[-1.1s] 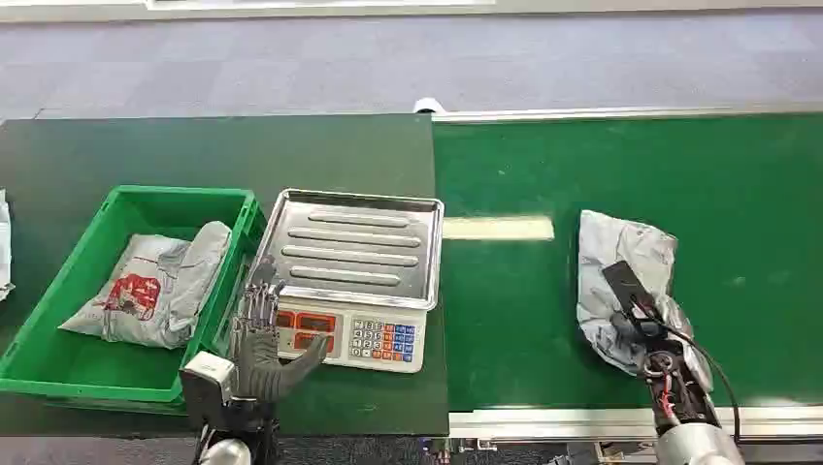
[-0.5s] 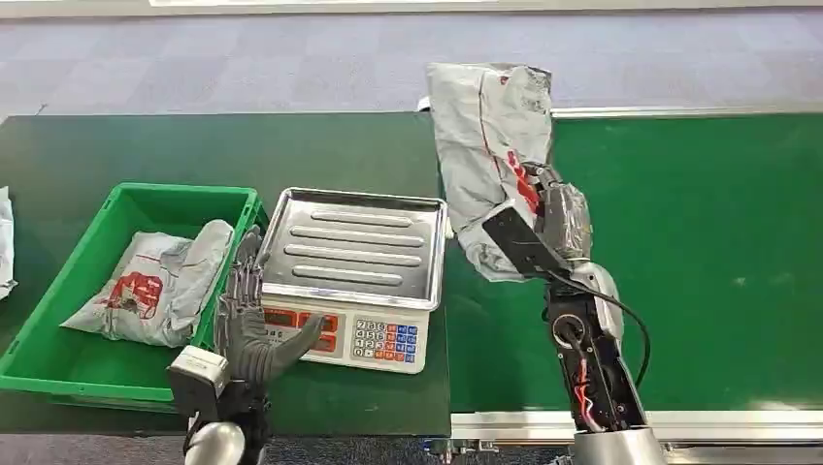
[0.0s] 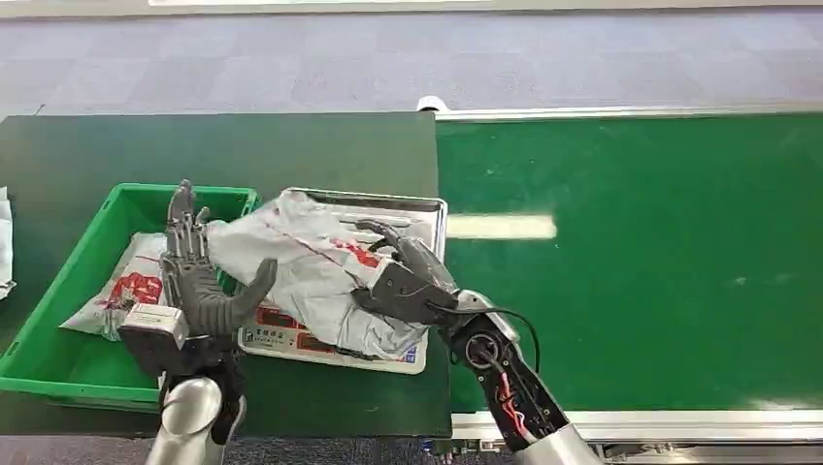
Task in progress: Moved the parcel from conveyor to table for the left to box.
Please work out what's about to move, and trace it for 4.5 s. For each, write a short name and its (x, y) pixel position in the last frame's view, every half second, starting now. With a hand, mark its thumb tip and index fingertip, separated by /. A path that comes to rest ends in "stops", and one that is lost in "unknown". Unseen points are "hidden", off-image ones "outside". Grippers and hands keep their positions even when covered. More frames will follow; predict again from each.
grey plastic parcel with red print: (319, 276) (320, 289) (325, 292) (330, 292) (336, 292) (345, 283) (341, 274) (302, 255) (181, 246) (108, 240)
left robot hand: (270, 262)/(185, 182) (233, 262)/(132, 194) (233, 270)/(133, 197) (289, 291)/(229, 208) (396, 341)/(426, 264) (406, 331)/(428, 285) (388, 301)/(401, 251) (341, 257)/(326, 209) (226, 227)/(199, 188) (157, 208)/(123, 175)
right robot hand: (356, 295)/(359, 224) (365, 297)/(384, 207) (376, 285)/(405, 192) (434, 253)/(518, 157) (513, 260)/(666, 163) (519, 264)/(682, 164) (518, 267)/(676, 168) (520, 275)/(675, 180) (517, 275)/(666, 180) (514, 275)/(661, 180)

